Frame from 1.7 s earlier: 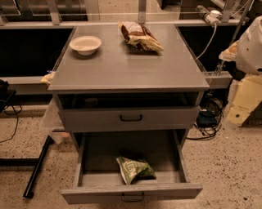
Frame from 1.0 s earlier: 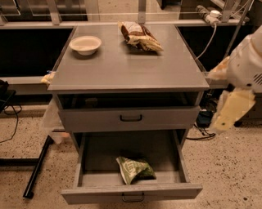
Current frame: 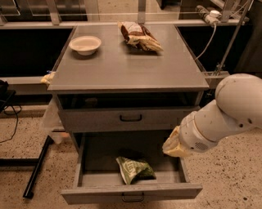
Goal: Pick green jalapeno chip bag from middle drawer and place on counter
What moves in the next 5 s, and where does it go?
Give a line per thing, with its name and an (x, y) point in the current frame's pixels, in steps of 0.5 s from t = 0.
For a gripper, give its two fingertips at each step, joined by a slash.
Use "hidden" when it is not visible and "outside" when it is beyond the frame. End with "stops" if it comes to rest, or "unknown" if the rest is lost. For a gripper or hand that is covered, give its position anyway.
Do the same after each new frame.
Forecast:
robot gripper: (163, 147)/(164, 152) (162, 150)/(162, 155) (155, 153)/(156, 158) (149, 156)/(150, 159) (146, 158)/(147, 162) (146, 159)/(147, 163) (146, 157)/(147, 160) (145, 153)/(146, 164) (144, 147)/(145, 173) (143, 145)/(143, 178) (141, 151)/(141, 179)

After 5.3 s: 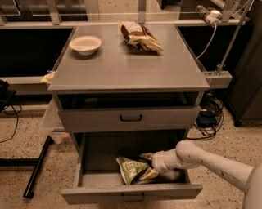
green jalapeno chip bag: (136, 170) (137, 169) (144, 160) (151, 151) (150, 148) (150, 137) (149, 126) (144, 110) (139, 94) (136, 81) (136, 74)
robot gripper: (140, 156)/(140, 179) (141, 160)/(141, 173) (149, 152)/(149, 164) (157, 144)/(157, 156) (156, 139)/(156, 152) (155, 126)/(156, 140) (154, 113)/(156, 128) (147, 95)/(150, 111) (141, 77)/(144, 94) (137, 63)/(141, 80) (137, 58)/(141, 73)

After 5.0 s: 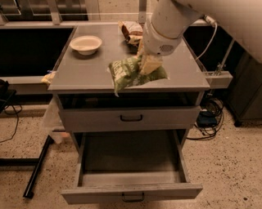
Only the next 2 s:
green jalapeno chip bag: (136, 74) (139, 63) (140, 59) (142, 61) (148, 65)
robot gripper: (137, 58)/(141, 73) (141, 51)/(144, 64) (142, 47)/(145, 60) (142, 47)/(145, 62) (140, 44)/(146, 66)

